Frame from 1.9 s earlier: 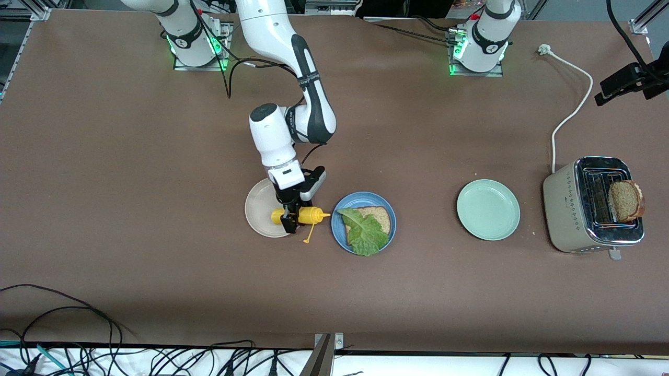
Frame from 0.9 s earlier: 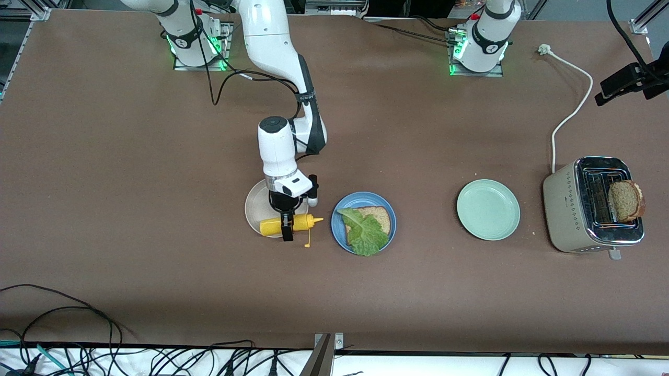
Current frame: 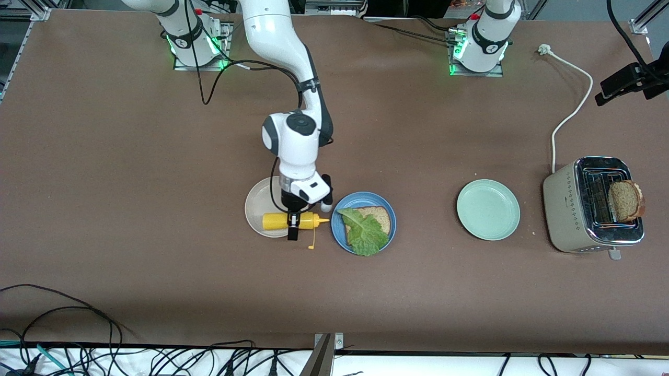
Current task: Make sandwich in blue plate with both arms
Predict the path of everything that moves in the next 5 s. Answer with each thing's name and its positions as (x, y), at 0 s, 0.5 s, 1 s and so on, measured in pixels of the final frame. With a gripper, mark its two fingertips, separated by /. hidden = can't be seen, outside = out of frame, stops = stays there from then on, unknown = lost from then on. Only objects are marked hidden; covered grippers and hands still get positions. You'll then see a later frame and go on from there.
yellow mustard bottle: (292, 220) (302, 214) (305, 211) (293, 211) (245, 209) (193, 202) (158, 191) (156, 180) (157, 178) (169, 186) (173, 192)
robot's left gripper: (598, 101)/(643, 95) (598, 101)/(643, 95) (598, 101)/(643, 95) (598, 101)/(643, 95) (599, 101)/(644, 95) (607, 103)/(651, 96) (613, 111)/(656, 102) (634, 126)/outside (634, 153)/outside (645, 177)/outside (627, 190)/(664, 193)
robot's right gripper: (291, 235)/(291, 234) (301, 228)/(301, 226) (302, 224)/(303, 223) (299, 224)/(299, 223) (248, 220)/(249, 219) (195, 210)/(196, 208) (168, 198)/(168, 196) (178, 186)/(178, 184) (180, 183)/(180, 181) (191, 188)/(191, 187) (193, 197)/(193, 196)

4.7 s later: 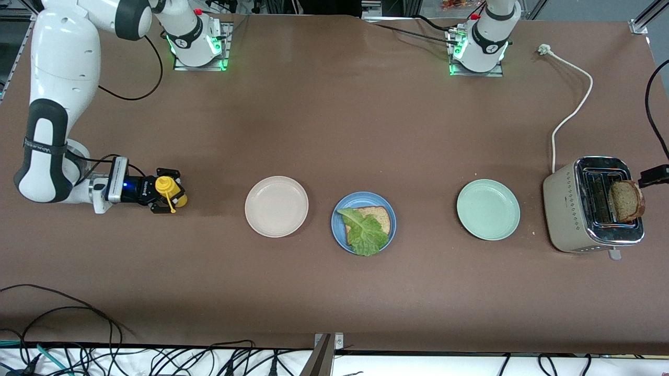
yellow mustard bottle: (170, 190) (175, 193) (180, 194) (185, 190) stops
toasted bread slice: (626, 201) (626, 201) (626, 201) (627, 201) (630, 198) (638, 188) (642, 177) (602, 176) (526, 178) (463, 185) (414, 195)
robot's left gripper: (641, 184)/outside (621, 191)/(655, 194) (614, 193)/(645, 197) (626, 194)/(640, 195) (633, 194)/(638, 195) (654, 179)/(658, 179) (665, 159)/outside (625, 163)/(629, 164) (538, 165)/(541, 167) (479, 174)/(481, 175) (422, 187)/(424, 188)
robot's right gripper: (190, 192)/(190, 191) (196, 198)/(196, 197) (197, 194)/(198, 192) (201, 189)/(201, 188) (199, 198)/(200, 181) (194, 203)/(195, 175) (182, 199)/(183, 172) (154, 194)/(154, 166) (125, 191)/(122, 160) (119, 181)/(113, 147) (126, 174)/(119, 139)

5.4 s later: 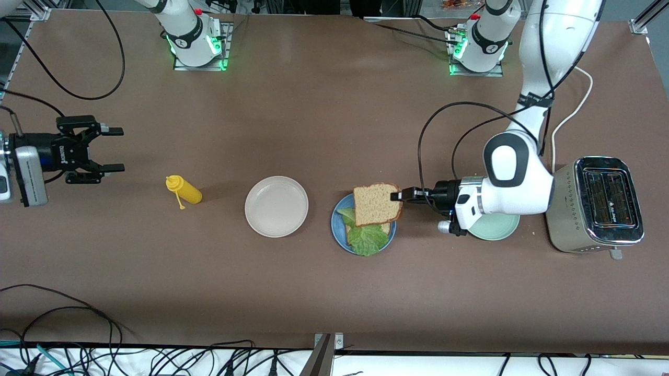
toasted bread slice: (377, 204) (367, 211) (360, 214) (364, 216) stops
robot's left gripper: (392, 196)/(393, 196) (376, 206)/(378, 207) (372, 207)/(374, 207) (381, 212)/(387, 214) (389, 216)/(403, 220) (421, 223)/(437, 231) (493, 211)/(517, 227) (536, 173)/(567, 193) (574, 125)/(613, 144) (574, 102)/(620, 107) (575, 103)/(622, 105)
robot's right gripper: (125, 166)/(124, 133) (106, 144)/(127, 116) (56, 145)/(99, 132) (57, 160)/(100, 153) (72, 135)/(111, 136) (84, 138)/(121, 139) (92, 143)/(129, 144) (90, 138)/(129, 138) (86, 140)/(126, 141) (84, 140)/(124, 142) (75, 139)/(116, 141)

